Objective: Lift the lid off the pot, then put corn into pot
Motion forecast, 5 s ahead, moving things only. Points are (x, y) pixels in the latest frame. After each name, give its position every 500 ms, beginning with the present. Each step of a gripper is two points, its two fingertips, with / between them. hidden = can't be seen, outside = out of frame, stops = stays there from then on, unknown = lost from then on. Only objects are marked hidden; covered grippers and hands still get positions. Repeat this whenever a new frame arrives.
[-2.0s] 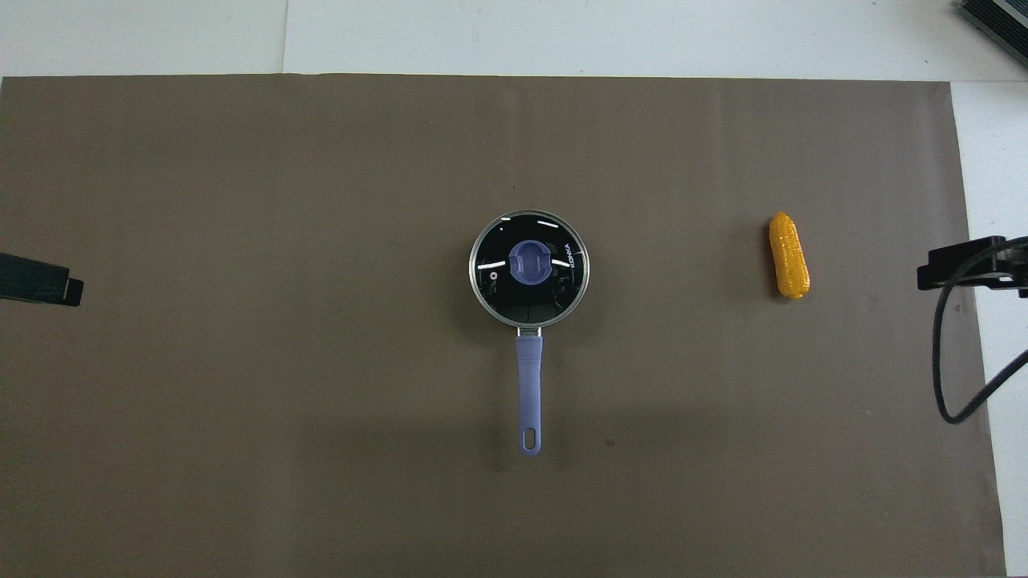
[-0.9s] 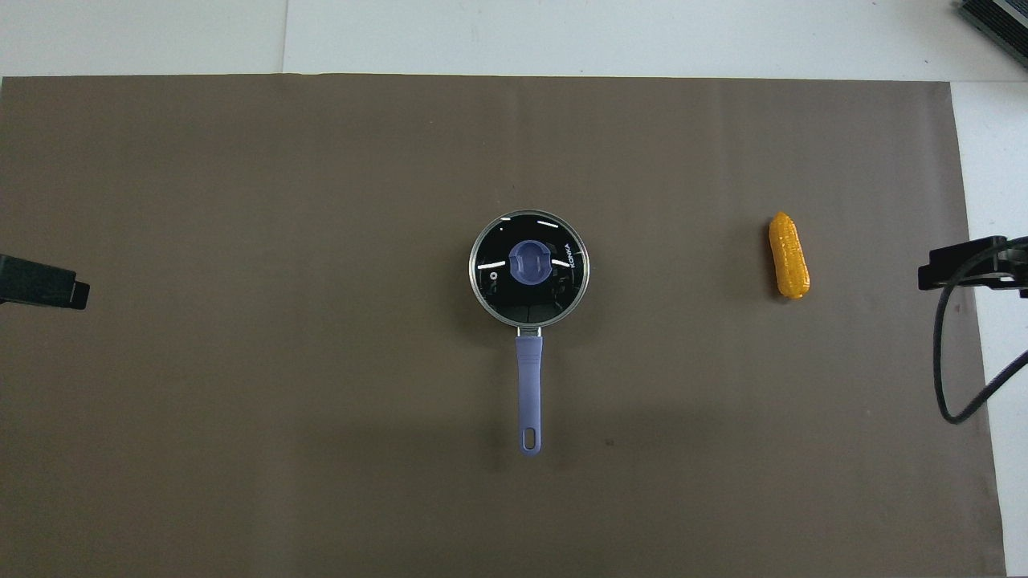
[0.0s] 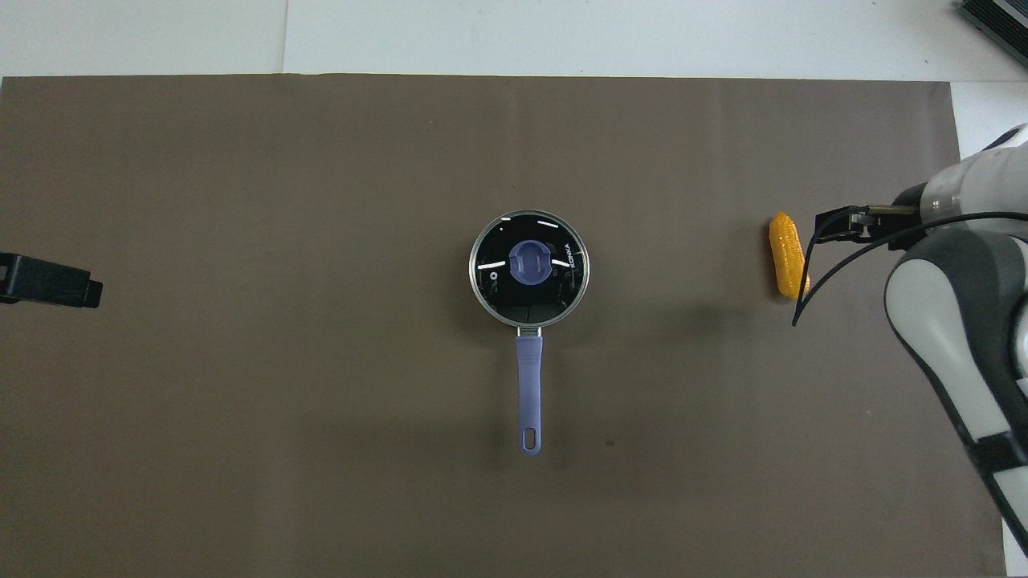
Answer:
yellow corn cob: (789, 255) (789, 255) (789, 255) (789, 255) (789, 255) (789, 255) (789, 255) (789, 255) (792, 250) (816, 237) (867, 241)
robot's left gripper: (87, 294)/outside (197, 271)/(97, 253) (351, 251)/(261, 234) (474, 267)/(394, 255) (545, 277)/(476, 270) (554, 269)/(490, 263) (561, 261)/(498, 258) (559, 258)/(496, 257) (559, 261)/(503, 263) (548, 263)/(508, 265) (548, 259)/(506, 261)
robot's right gripper: (888, 241)/(819, 235) (850, 226)/(790, 220) (846, 226)/(786, 220) (844, 230)/(785, 223) (841, 235)/(782, 229) (831, 241)/(774, 235) (806, 239)/(752, 234) (808, 247)/(756, 242) (798, 256)/(775, 253) (821, 235)/(797, 233) (882, 235)/(854, 230)

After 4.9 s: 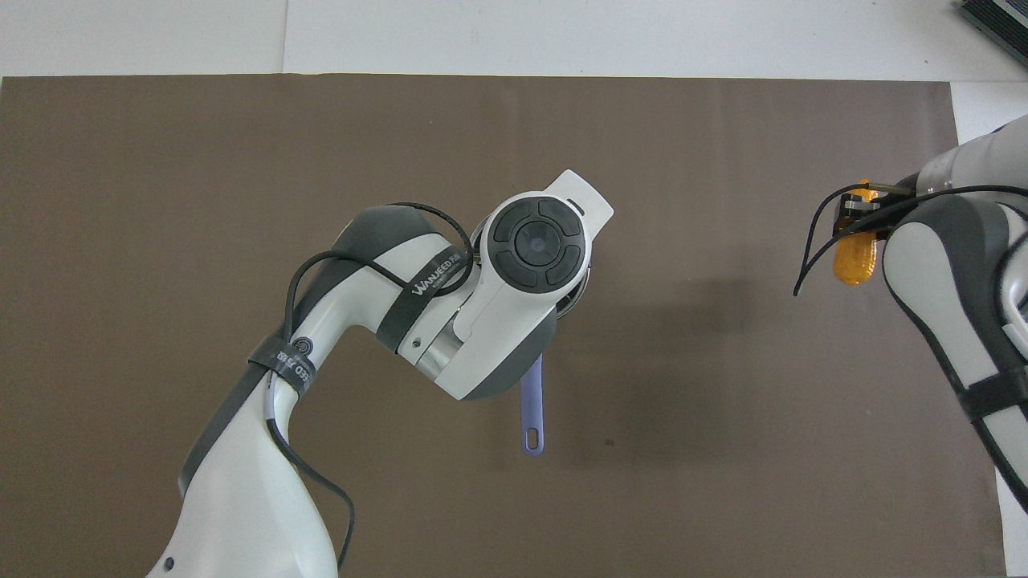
glass lid with blue knob: (530, 263) (503, 259) (382, 240) (283, 227) (210, 235) (189, 245) (193, 249) (197, 253) stops
yellow corn cob: (859, 234) (891, 260) (802, 266) (657, 263) (559, 255) (522, 259) (526, 270) (533, 278) (526, 271) (516, 274) (504, 276)
robot's left gripper: (548, 259)/(507, 261) (523, 257)/(481, 259) (397, 234)/(357, 232) (292, 225)/(255, 217) (198, 231)/(162, 220) (194, 246)/(161, 235) (195, 249)/(162, 238) (200, 252)/(167, 241) (203, 255)/(170, 246) (201, 247)/(146, 236) (147, 238)/(81, 221)
robot's right gripper: (868, 235)/(841, 230) (899, 264)/(869, 255) (815, 274)/(787, 263) (661, 260)/(640, 243) (566, 242)/(549, 222) (530, 258)/(514, 240) (538, 263)/(518, 251) (547, 279)/(524, 274) (539, 272)/(516, 269) (531, 269)/(505, 266) (563, 245)/(506, 235)

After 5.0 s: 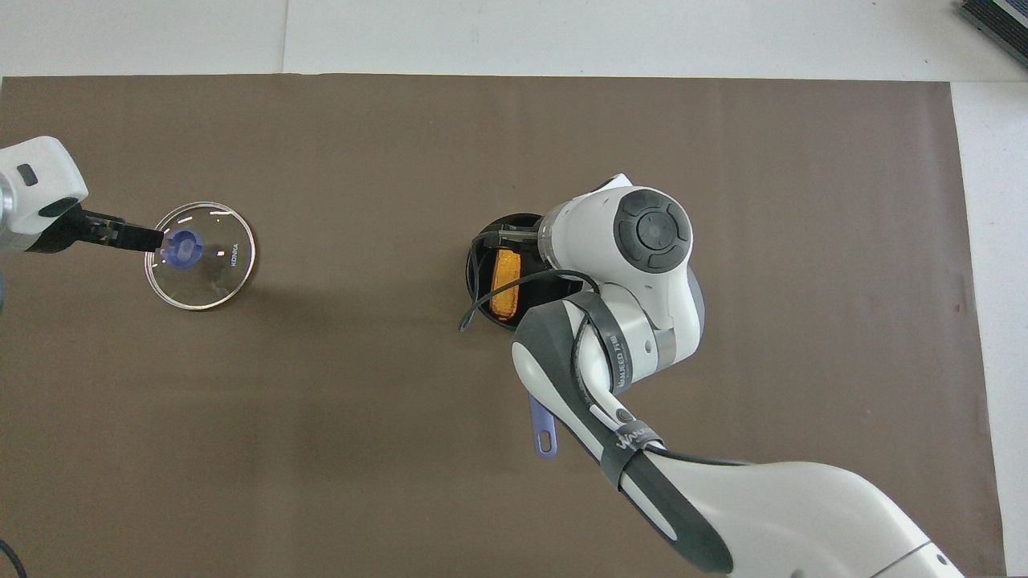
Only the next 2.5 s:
robot's left gripper: (154, 237)/(90, 221) (87, 229)/outside (39, 250)/outside (48, 270)/outside (44, 274)/outside (32, 276)/outside
robot's right gripper: (558, 250)/(501, 241) (675, 231)/(610, 217) (835, 243)/(762, 233) (964, 249)/(879, 244) (1024, 253)/(932, 255) (1026, 258)/(933, 260)

